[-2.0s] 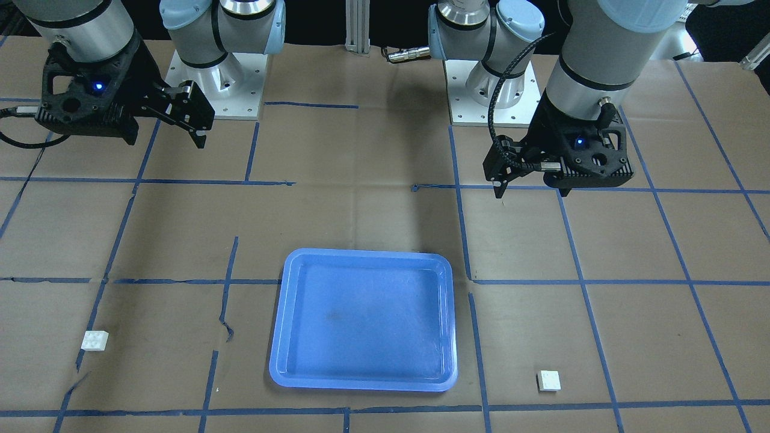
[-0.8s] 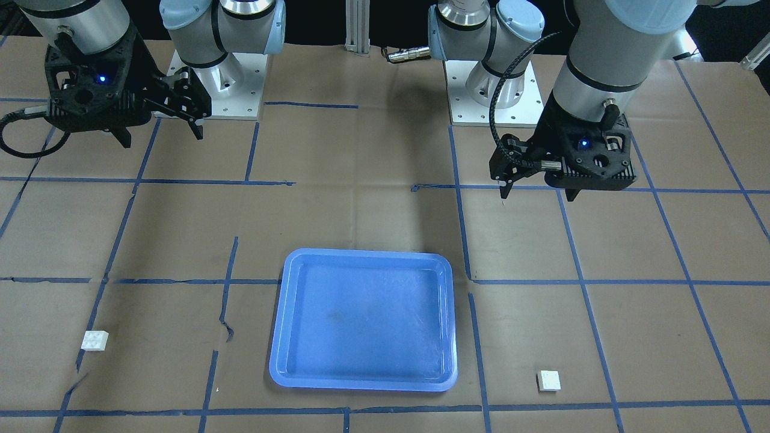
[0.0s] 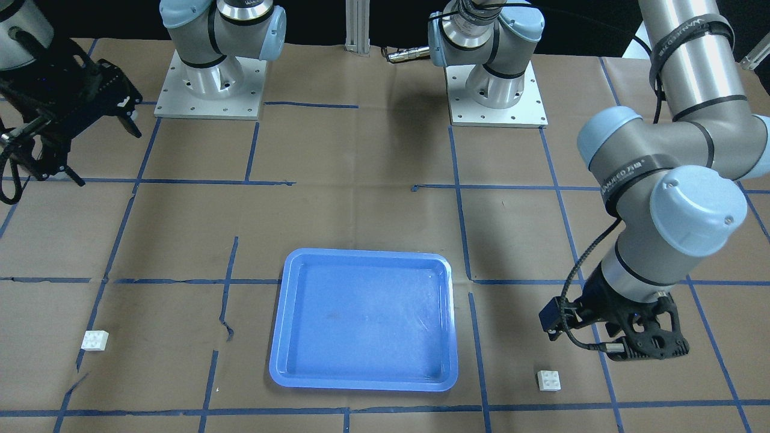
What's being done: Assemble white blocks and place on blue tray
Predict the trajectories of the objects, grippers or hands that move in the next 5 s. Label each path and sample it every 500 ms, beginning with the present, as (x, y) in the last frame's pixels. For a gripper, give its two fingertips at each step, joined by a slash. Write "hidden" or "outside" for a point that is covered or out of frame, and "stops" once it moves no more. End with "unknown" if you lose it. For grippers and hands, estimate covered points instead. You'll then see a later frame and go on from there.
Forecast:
small white block: (549, 381) (549, 381) (549, 381) (549, 381) (549, 381) hidden hidden hidden (402, 318) hidden hidden
small white block: (95, 342) (95, 342) (95, 342) (95, 342) (95, 342) (95, 342) (95, 342) (95, 342) (95, 342) (89, 343) (79, 344)
robot's left gripper: (605, 331)/(551, 334) (598, 373)/(550, 376) (577, 385)/(534, 387) (560, 383)/(535, 384) (554, 377)/(536, 377) (508, 363)/(489, 363) (431, 332)/(413, 331) (410, 323)/(392, 318) (407, 326)/(396, 310) (397, 324)/(394, 307) (379, 328)/(377, 312)
robot's right gripper: (136, 137)/(84, 181) (61, 158)/(28, 211) (23, 197)/(4, 250) (23, 263)/(0, 315) (59, 308)/(38, 357) (87, 320)/(67, 368) (105, 314)/(89, 359) (106, 320)/(93, 356) (105, 325)/(94, 354) (101, 332)/(94, 350) (88, 335)/(80, 354)

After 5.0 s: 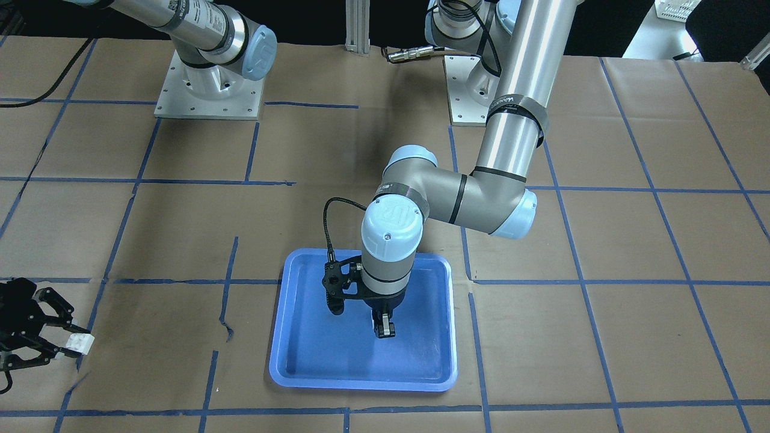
small white block: (79, 344) (112, 330) (143, 321) (207, 321) (271, 321) (300, 318) (330, 315) (360, 312) stops
robot's left gripper: (379, 328)/(377, 312) (377, 326)/(373, 304) (387, 335)/(378, 293) (444, 332)/(416, 291) (526, 284)/(476, 251) (539, 229)/(481, 212) (541, 191)/(481, 184) (534, 185)/(477, 179) (564, 172)/(507, 172) (578, 174)/(521, 176) (586, 167)/(526, 169)
robot's right gripper: (88, 335)/(80, 354) (111, 319)/(104, 339) (150, 312)/(146, 331) (189, 308)/(186, 328) (273, 313)/(272, 333) (338, 311)/(338, 330) (353, 306)/(352, 323) (361, 304)/(362, 320) stops

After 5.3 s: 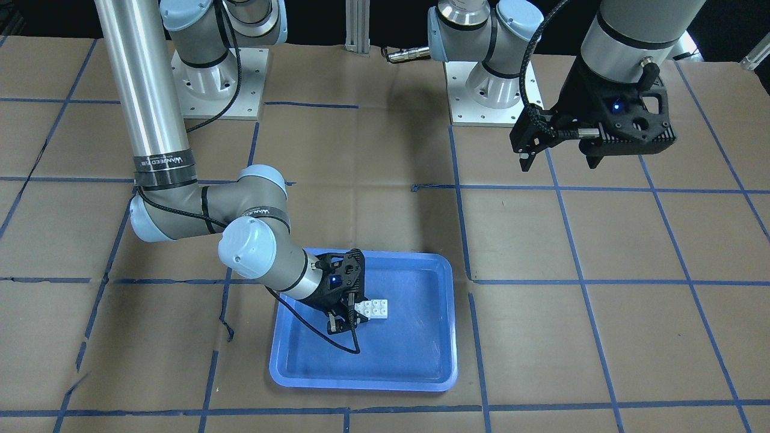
robot's right gripper: (365, 302)/(365, 319) (366, 300)/(365, 319) (365, 296)/(364, 323) (363, 288)/(360, 331) (360, 293)/(353, 337) (340, 294)/(326, 340) (288, 290)/(261, 339) (224, 262)/(176, 302) (205, 206)/(143, 227) (214, 166)/(152, 169) (209, 155)/(146, 151)

